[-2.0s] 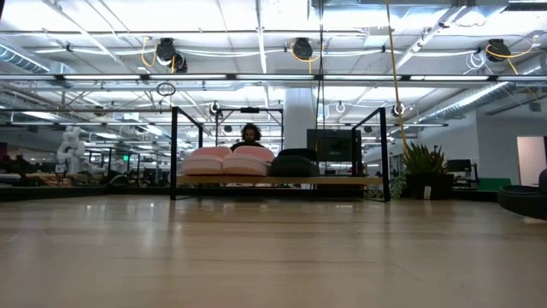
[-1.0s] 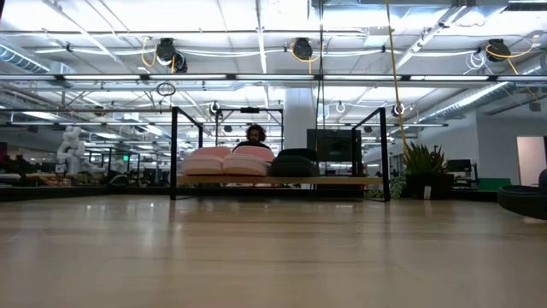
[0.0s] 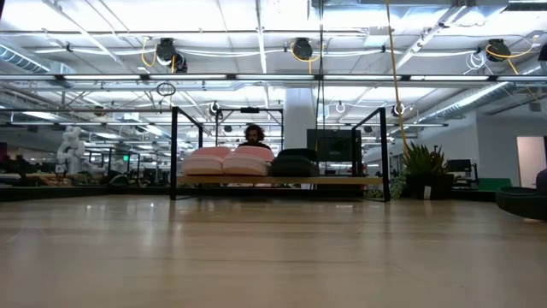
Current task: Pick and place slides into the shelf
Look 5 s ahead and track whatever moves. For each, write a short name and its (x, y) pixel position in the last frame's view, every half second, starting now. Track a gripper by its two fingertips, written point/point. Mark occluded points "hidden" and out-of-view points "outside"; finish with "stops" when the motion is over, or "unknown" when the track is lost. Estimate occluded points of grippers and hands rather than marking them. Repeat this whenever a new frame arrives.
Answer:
black slide sandal: (540, 198) (539, 198) (538, 198) (528, 198) (456, 116) (357, 24) (326, 85) (336, 117) (340, 127) (344, 137) (346, 147)
robot's right gripper: outside outside outside outside outside (347, 19)/(347, 19) (322, 89)/(322, 89) (329, 111)/(329, 111) (334, 121)/(334, 121) (337, 137)/(337, 137) (338, 139)/(338, 139)

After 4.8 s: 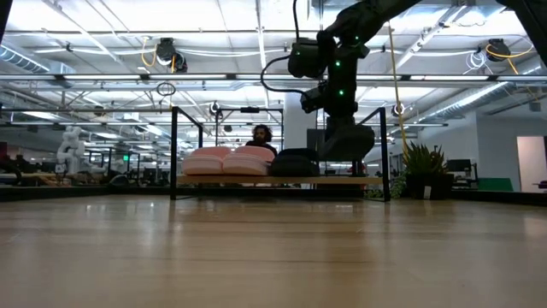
black slide sandal: (346, 143) (346, 153) (345, 159) (345, 161) stops
robot's right gripper: (340, 137)/(340, 137) (340, 151)/(340, 151) (333, 153)/(333, 153) (335, 159)/(335, 159) (338, 161)/(338, 158) (343, 163)/(341, 156) (346, 152)/(343, 145) (350, 86)/(349, 81) outside outside outside

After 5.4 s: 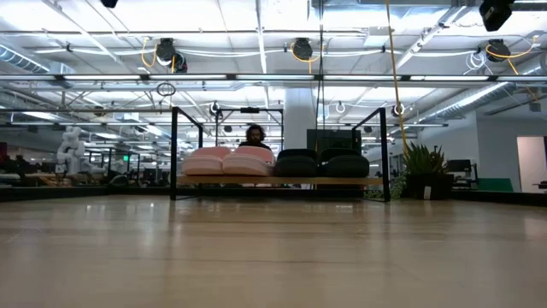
robot's left gripper: outside outside outside (166, 20)/(159, 4) (140, 23)/(130, 7) (139, 74)/(129, 62) (139, 85)/(131, 75) (142, 94)/(135, 85) stops
robot's right gripper: outside outside/(456, 3) outside/(472, 8) (459, 41)/(446, 55) (450, 38)/(438, 52) (423, 69)/(413, 80) (410, 74)/(403, 84) (414, 79)/(408, 86) (420, 95)/(414, 101) stops

